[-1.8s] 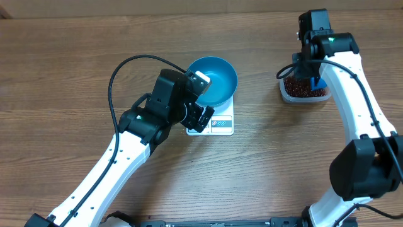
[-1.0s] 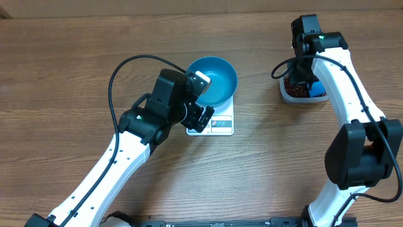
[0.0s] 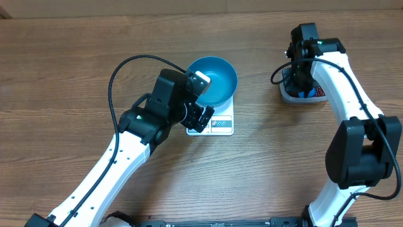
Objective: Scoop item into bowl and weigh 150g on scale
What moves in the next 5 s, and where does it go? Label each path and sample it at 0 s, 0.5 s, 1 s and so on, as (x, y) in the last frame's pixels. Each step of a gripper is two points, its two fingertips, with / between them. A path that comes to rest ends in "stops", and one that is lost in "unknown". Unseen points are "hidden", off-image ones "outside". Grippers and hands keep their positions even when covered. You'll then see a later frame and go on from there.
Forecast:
blue measuring scoop: (307, 89) (303, 88) (303, 86) (303, 85) (305, 84) (308, 84) (314, 83) (315, 81) (315, 76) (291, 70) (252, 65)
robot's right gripper: (296, 88)/(296, 88) (295, 86)/(295, 86) (301, 83)/(301, 83) (305, 84)/(305, 84) (311, 84)/(311, 84) (314, 82)/(314, 82) (323, 84)/(323, 84) (328, 83)/(328, 83) (328, 79)/(328, 79) (313, 61)/(313, 61) (259, 61)/(259, 61)

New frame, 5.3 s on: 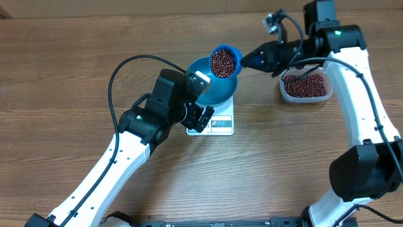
blue measuring scoop: (228, 62) (226, 68) (223, 69) (224, 63) (224, 61) (222, 56) (219, 54) (216, 51) (216, 49) (228, 44) (240, 38)
robot's right gripper: (243, 62)/(243, 62) (236, 65)/(236, 65) (230, 66)/(230, 66) (231, 61)/(231, 61) (231, 60)/(231, 60) (230, 56)/(230, 56) (228, 58)/(228, 58) (227, 59)/(227, 59) (225, 54)/(225, 54) (226, 56)/(226, 56) (232, 50)/(232, 50)

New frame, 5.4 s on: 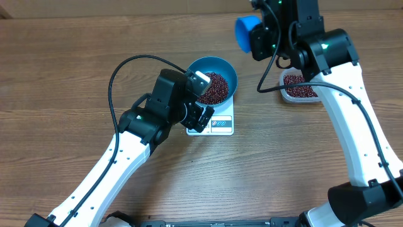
blue measuring scoop: (249, 34) hidden (336, 81) (329, 81) (321, 82) (317, 86) (314, 88) (306, 88) (302, 88) (302, 87) (304, 85)
robot's right gripper: (256, 35)/(256, 35) (303, 43)/(303, 43) (340, 59)/(340, 59) (324, 71)/(324, 71) (314, 72)/(314, 72) (309, 77)/(309, 77) (307, 79)/(307, 79) (298, 81)/(298, 81) (292, 82)/(292, 82) (300, 79)/(300, 79) (306, 80)/(306, 80)

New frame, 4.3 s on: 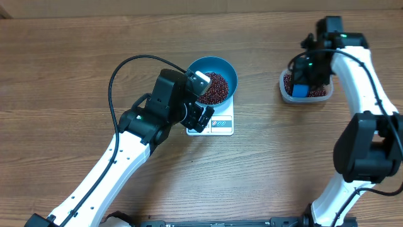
blue measuring scoop: (301, 88) (303, 86) (306, 84) (307, 82) (306, 81) (305, 80) (284, 77) (258, 73) (232, 69) (225, 64) (225, 58)
robot's right gripper: (295, 81)/(295, 81) (303, 80)/(303, 80) (312, 80)/(312, 80) (316, 79)/(316, 79) (320, 77)/(320, 77) (318, 76)/(318, 76) (318, 74)/(318, 74) (288, 68)/(288, 68) (248, 66)/(248, 66) (235, 62)/(235, 62) (236, 55)/(236, 55)

